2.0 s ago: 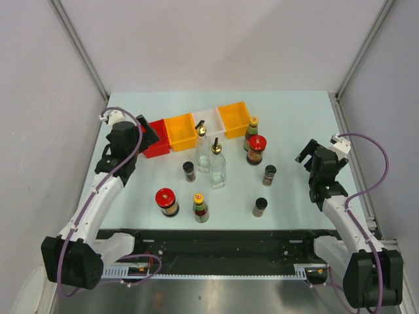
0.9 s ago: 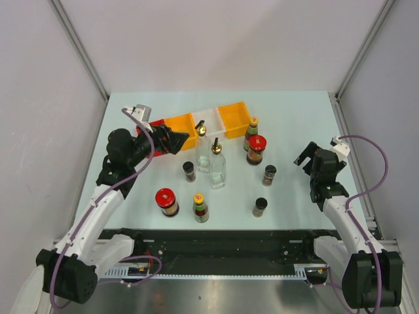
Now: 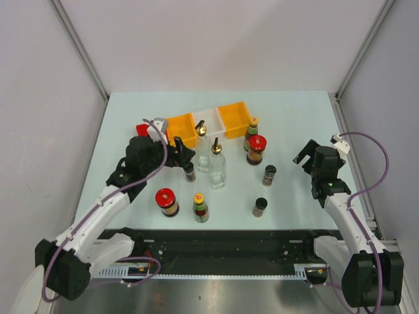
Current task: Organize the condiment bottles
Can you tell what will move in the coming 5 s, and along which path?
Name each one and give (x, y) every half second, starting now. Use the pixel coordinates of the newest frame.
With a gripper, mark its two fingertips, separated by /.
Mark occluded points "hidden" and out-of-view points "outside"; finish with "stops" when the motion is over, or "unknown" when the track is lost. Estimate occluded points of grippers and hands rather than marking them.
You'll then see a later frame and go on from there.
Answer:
small black-capped spice jar: (189, 171) (189, 171) (187, 171) hidden hidden hidden hidden (107, 198) stops
robot's left gripper: (177, 149)/(194, 152) (180, 163)/(195, 163) (184, 163)/(192, 163) (185, 162)/(186, 162) (176, 162)/(188, 161) (159, 162)/(181, 159) (120, 173)/(142, 162) (98, 193)/(114, 175) (97, 204)/(111, 187) (101, 206)/(115, 189) (100, 204)/(114, 186)
robot's right gripper: (300, 154)/(320, 166) (301, 156)/(320, 168) (302, 157)/(321, 170) (303, 158)/(322, 171) (303, 158)/(322, 171) (302, 157)/(321, 170) (297, 158)/(317, 170) (295, 156)/(313, 167) (291, 158)/(309, 170) stops

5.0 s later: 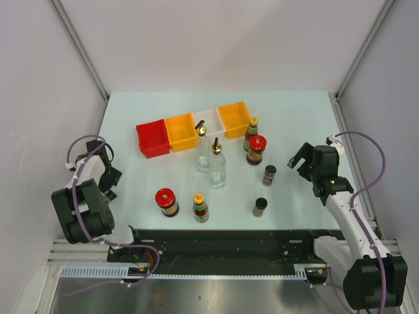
small black-capped spice jar: (107, 198) (107, 198) hidden hidden hidden hidden (110, 196) (122, 175) (132, 161) (141, 150) (145, 149)
robot's left gripper: (100, 204)/(114, 186) (104, 207)/(111, 186) (104, 215)/(107, 194) (103, 212)/(104, 191) (105, 219)/(104, 198) (106, 214)/(106, 201) (111, 204)/(112, 192) (124, 181)/(124, 169) (139, 161)/(140, 151) (150, 156)/(150, 146) (153, 156)/(154, 146)
robot's right gripper: (291, 160)/(309, 172) (291, 160)/(310, 172) (290, 160)/(309, 171) (289, 160)/(308, 171) (287, 159)/(305, 170) (287, 159)/(306, 170) (287, 159)/(306, 170) (289, 160)/(308, 171) (282, 159)/(301, 167) (240, 162)/(257, 152) (181, 188)/(197, 168)

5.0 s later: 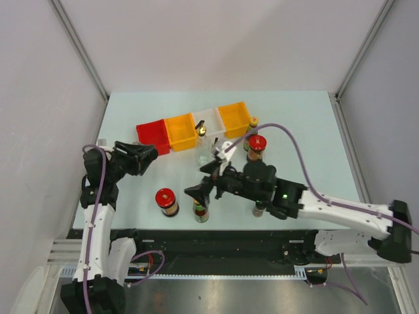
small black-capped spice jar: (145, 148) (146, 149) (148, 150) (148, 150) (147, 149) (147, 149) (152, 138) (169, 104) (223, 63) (235, 80) (236, 94)
robot's left gripper: (153, 156)/(154, 146) (155, 157)/(156, 146) (157, 159)/(158, 148) (157, 158)/(157, 147) (157, 157)/(157, 146) (157, 157)/(157, 146) (158, 160)/(158, 141) (156, 153)/(156, 134) (155, 153)/(158, 135) (152, 159)/(161, 142) (152, 165)/(162, 148)
robot's right gripper: (185, 189)/(200, 168) (155, 172)/(173, 155) (145, 162)/(164, 146) (145, 158)/(159, 148) (146, 156)/(156, 150) (147, 155)/(156, 149) (153, 146)/(162, 142) (166, 113)/(176, 110) (225, 61)/(236, 60) (233, 85)/(243, 83) (233, 98)/(241, 96)

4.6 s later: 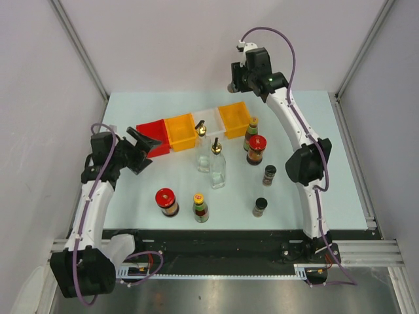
small black-capped spice jar: (236, 85) (236, 96) (237, 104) (237, 108) (238, 110) (242, 114) (247, 116) (242, 117) (231, 118) stops
robot's left gripper: (151, 160)/(161, 143) (152, 165)/(162, 149) (154, 170)/(164, 153) (154, 170)/(164, 154) (154, 171)/(165, 155) (155, 174)/(165, 157) (155, 175)/(166, 159) (155, 177)/(166, 160) stops
robot's right gripper: (233, 86)/(243, 84) (233, 100)/(242, 98) (235, 106)/(244, 104) (236, 110)/(244, 107) (236, 111)/(244, 109) (240, 118)/(248, 115) (245, 123)/(253, 121) (237, 116)/(245, 113) (228, 120)/(235, 116) (228, 124)/(236, 120) (224, 125)/(239, 117)

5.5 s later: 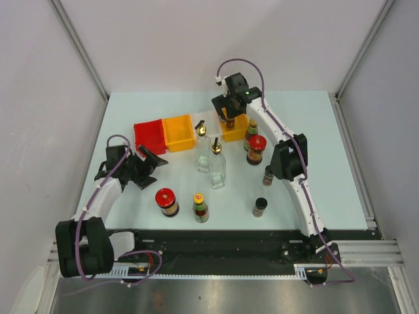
small black-capped spice jar: (269, 175) (269, 175) (269, 175) (269, 175) (269, 175) (268, 174) (272, 172) (285, 149) (275, 121) (249, 100) (239, 100)
robot's left gripper: (156, 179)/(167, 162) (151, 174)/(164, 159) (139, 156)/(155, 144) (138, 161)/(154, 149) (138, 166)/(154, 155) stops
robot's right gripper: (223, 119)/(240, 111) (241, 82)/(264, 79) (266, 119)/(289, 117) (259, 168)/(280, 166) (258, 169)/(274, 169) (261, 169)/(274, 169) (265, 168)/(276, 169) (283, 154)/(294, 156) (282, 92)/(294, 93) (245, 86)/(255, 85) (236, 97)/(245, 96)

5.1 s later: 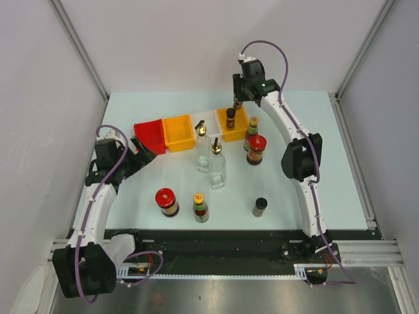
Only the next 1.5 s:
small black-capped spice jar: (238, 101) (238, 108) stops
robot's right gripper: (236, 97)/(245, 96) (234, 104)/(243, 103) (234, 108)/(243, 107) (234, 108)/(243, 107)

